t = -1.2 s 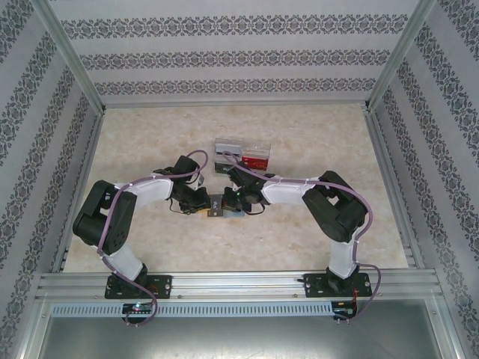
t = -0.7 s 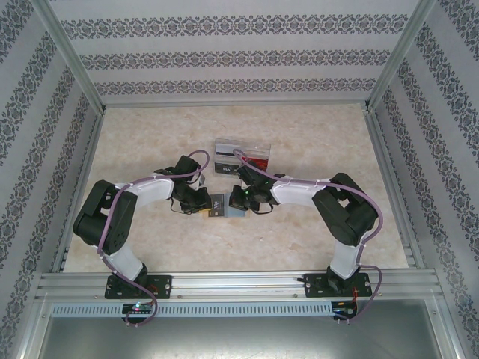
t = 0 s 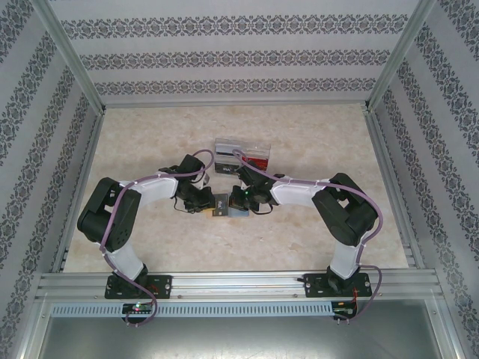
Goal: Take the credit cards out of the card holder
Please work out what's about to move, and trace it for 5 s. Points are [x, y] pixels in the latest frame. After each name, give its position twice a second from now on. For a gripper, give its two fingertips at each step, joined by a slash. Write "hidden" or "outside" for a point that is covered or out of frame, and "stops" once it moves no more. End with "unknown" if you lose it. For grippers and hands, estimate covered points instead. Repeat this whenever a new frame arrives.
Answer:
black VIP credit card: [220, 205] [222, 205] [222, 205] [222, 205] [227, 204] [228, 204] [228, 204] [240, 200] [244, 190] [239, 178] [234, 171]
robot's left gripper: [216, 209]/[219, 208] [219, 208]/[222, 207] [219, 208]/[221, 208] [219, 208]/[221, 208] [219, 208]/[221, 208] [220, 208]/[220, 208] [220, 208]/[220, 208] [220, 208]/[220, 208] [215, 201]/[222, 199] [176, 179]/[200, 170] [153, 178]/[179, 167]
robot's right gripper: [230, 204]/[231, 204] [230, 204]/[231, 204] [229, 205]/[232, 206] [229, 205]/[230, 205] [234, 204]/[235, 204] [234, 204]/[237, 206] [233, 204]/[234, 205] [247, 201]/[247, 201] [255, 183]/[256, 183] [244, 155]/[245, 155] [231, 164]/[231, 164]

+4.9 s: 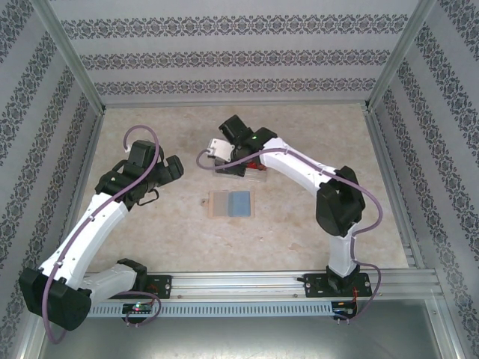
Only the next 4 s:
robot's left gripper: [154, 177]/[180, 166] [153, 179]/[179, 168] [153, 180]/[179, 169] [152, 180]/[178, 169] [154, 182]/[179, 171] [170, 187]/[192, 177] [165, 176]/[190, 167] [129, 166]/[155, 158] [137, 172]/[162, 168]
robot's right gripper: [231, 161]/[231, 161] [232, 162]/[232, 162] [231, 162]/[231, 162] [230, 166]/[230, 165] [232, 160]/[234, 154] [240, 152]/[243, 149] [285, 167]/[307, 163] [322, 164]/[350, 170] [318, 161]/[344, 164]

